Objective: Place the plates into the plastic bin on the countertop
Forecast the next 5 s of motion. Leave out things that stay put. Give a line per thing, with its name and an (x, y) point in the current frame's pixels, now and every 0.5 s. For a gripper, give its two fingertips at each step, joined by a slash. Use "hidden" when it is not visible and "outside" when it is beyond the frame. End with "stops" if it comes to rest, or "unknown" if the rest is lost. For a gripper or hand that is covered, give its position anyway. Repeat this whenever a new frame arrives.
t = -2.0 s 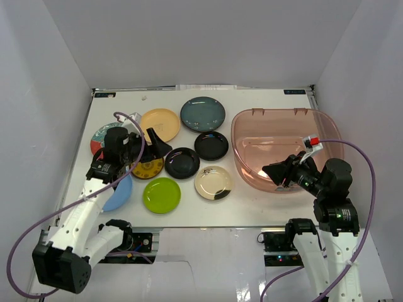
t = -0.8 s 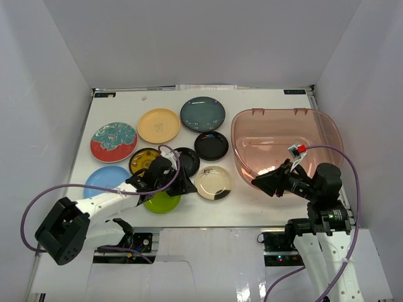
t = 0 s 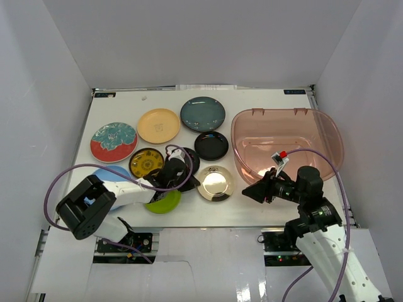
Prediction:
cream plate with dark patch: (215, 183) (208, 167) (178, 140) (173, 149) (175, 152) (189, 148) (229, 143) (247, 131) (257, 137) (257, 139) (268, 140)
small black plate: (182, 163) (182, 163) (182, 163) (182, 163) (181, 163) (209, 128) (273, 127) (269, 151) (275, 152) stops
robot's left gripper: (199, 183)/(199, 183) (188, 168)/(188, 168) (158, 147)/(158, 147) (153, 155)/(153, 155) (154, 156)/(154, 156) (170, 151)/(170, 151) (208, 140)/(208, 140) (228, 126)/(228, 126) (238, 132)/(238, 132) (238, 135)/(239, 135) (179, 140)/(197, 148)
robot's right gripper: (242, 191)/(245, 189) (228, 200)/(235, 196) (203, 192)/(214, 193) (184, 169)/(191, 175) (185, 172)/(186, 172) (230, 140)/(231, 140) (286, 136)/(286, 136) (273, 146)/(282, 148) (285, 127)/(303, 133) (274, 141)/(274, 141) (283, 142)/(283, 142)

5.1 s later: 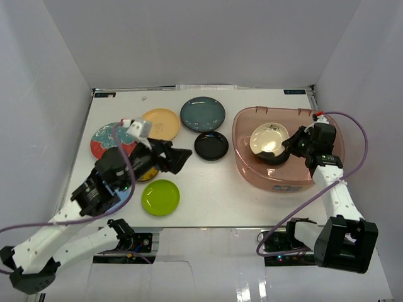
cream plate with dark patch: (269, 140) (271, 145) (272, 150) (272, 150) (272, 150) (272, 150) (272, 150) (272, 150) (272, 150) hidden hidden
lime green plate: (161, 198) (161, 198) (161, 198) (161, 198) (186, 185) (263, 117) (275, 140) (274, 148) stops
yellow patterned plate with brown rim: (143, 165) (143, 165) (143, 165) (143, 165) (143, 165) (143, 165) (143, 165) (143, 165) (143, 165) (147, 167) (181, 166)
robot's left gripper: (174, 142)/(192, 150) (157, 169)/(176, 176) (146, 164)/(165, 170) (136, 161)/(155, 164) (136, 161)/(155, 164) (136, 161)/(156, 163) (140, 161)/(160, 163) (140, 161)/(160, 163) (125, 160)/(145, 159) stops
robot's right gripper: (284, 143)/(284, 143) (279, 140)/(293, 148) (223, 153)/(231, 153) (176, 189)/(187, 188) (194, 188)/(194, 188) (288, 119)/(288, 119) (292, 141)/(292, 141) (282, 129)/(295, 137) (170, 168)/(183, 165) (158, 164)/(163, 165) (185, 166)/(185, 166)

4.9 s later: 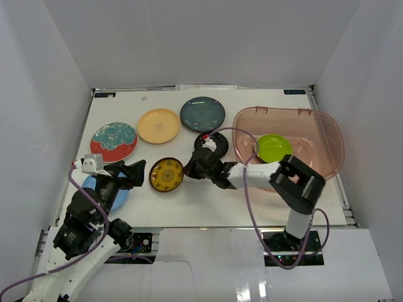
yellow patterned plate with brown rim: (166, 174) (255, 121) (280, 148) (273, 148) (273, 148) (273, 149) (273, 149) (273, 149) (273, 149) (273, 150) hidden
small black plate: (211, 146) (211, 146) (211, 146) (211, 146) (217, 145) (196, 162) (198, 171) (221, 159) (264, 152) (273, 148) (273, 148)
robot's left gripper: (124, 159)/(144, 159) (128, 159)/(147, 159) (170, 176)/(184, 174) (188, 171)/(200, 166) (202, 147)/(203, 146) (180, 161)/(180, 161) (182, 169)/(182, 169) (160, 158)/(175, 164) (154, 170)/(170, 176) (152, 168)/(169, 174) (123, 144)/(140, 154)
robot's right gripper: (182, 169)/(182, 169) (275, 118)/(275, 118) (295, 151)/(296, 151) (282, 140)/(294, 149) (260, 161)/(269, 164) (248, 165)/(260, 166) (209, 177)/(218, 173) (256, 134)/(257, 134) (286, 150)/(291, 154) (262, 135)/(277, 141) (150, 176)/(161, 173)

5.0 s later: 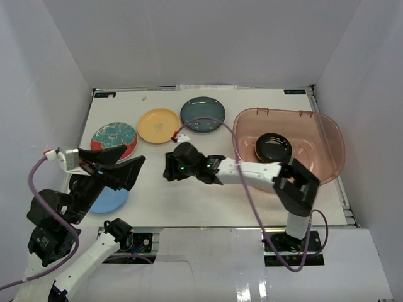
light blue plate: (105, 190) (105, 190) (120, 188) (172, 173) (254, 125) (260, 135) (266, 146) (262, 148) stops
pale orange plate: (159, 126) (159, 126) (159, 126) (159, 126) (159, 126) (159, 126) (159, 126) (160, 126) (163, 128) (178, 119) (208, 124)
robot's left gripper: (127, 145)/(144, 154) (123, 152)/(140, 159) (111, 163)/(128, 168) (129, 150)/(148, 151) (152, 152)/(169, 146) (157, 154)/(172, 143) (155, 147)/(166, 135) (159, 143)/(165, 137) (150, 145)/(150, 145) (155, 128)/(155, 128) (189, 137)/(189, 137)
robot's right gripper: (164, 174)/(173, 171) (117, 179)/(131, 177) (141, 185)/(141, 185) (189, 162)/(189, 162) (284, 130)/(284, 130) (288, 151)/(288, 151) (287, 138)/(301, 149) (276, 148)/(289, 154) (272, 147)/(285, 152) (238, 156)/(251, 153) (223, 141)/(237, 137)

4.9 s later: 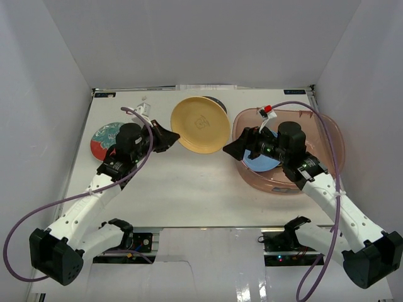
pale orange plate: (200, 125) (236, 120) (264, 132) (263, 151) (261, 157) stops
dark teal plate: (205, 114) (205, 114) (205, 114) (205, 114) (205, 114) (205, 114) (197, 123) (186, 143) (191, 153) (200, 152) (228, 135)
robot's left gripper: (179, 135)/(179, 135) (192, 141)/(203, 141) (187, 139)/(201, 139) (186, 140)/(199, 141) (182, 136)/(195, 133) (182, 128)/(193, 121) (186, 120)/(186, 120) (164, 159)/(164, 159) (165, 148)/(165, 148) (173, 154)/(175, 152) (175, 144)/(180, 141)
robot's right gripper: (224, 147)/(237, 143) (240, 130)/(243, 130) (275, 134)/(278, 135) (273, 142)/(291, 149) (276, 144)/(283, 146) (267, 145)/(272, 145) (256, 155)/(260, 155) (228, 166)/(236, 163) (209, 156)/(224, 153) (221, 141)/(222, 141) (242, 133)/(243, 133)

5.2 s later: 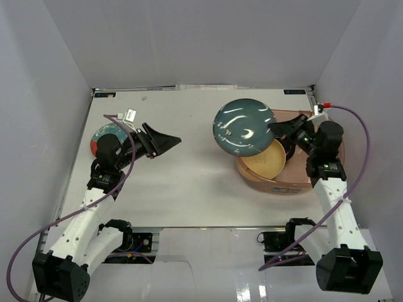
dark teal plate: (244, 127) (277, 137) (263, 154) stops
red and teal floral plate: (114, 142) (114, 142) (114, 142) (114, 142) (117, 142) (139, 137) (174, 118) (203, 137) (224, 150) (238, 137) (274, 139)
robot's left gripper: (173, 142)/(180, 139) (163, 149)/(175, 151) (154, 163)/(166, 151) (124, 168)/(129, 150) (114, 161)/(114, 154) (133, 153)/(133, 153) (164, 136)/(164, 136) (193, 154)/(193, 154) (200, 156)/(200, 156) (197, 147)/(208, 145) (168, 152)/(185, 158)
robot's right gripper: (269, 124)/(269, 125) (301, 138)/(302, 138) (279, 147)/(285, 151) (277, 140)/(293, 146) (268, 150)/(281, 153) (268, 143)/(279, 144) (249, 131)/(259, 131) (234, 135)/(247, 134) (237, 143)/(248, 144) (251, 133)/(252, 133) (297, 134)/(298, 134)

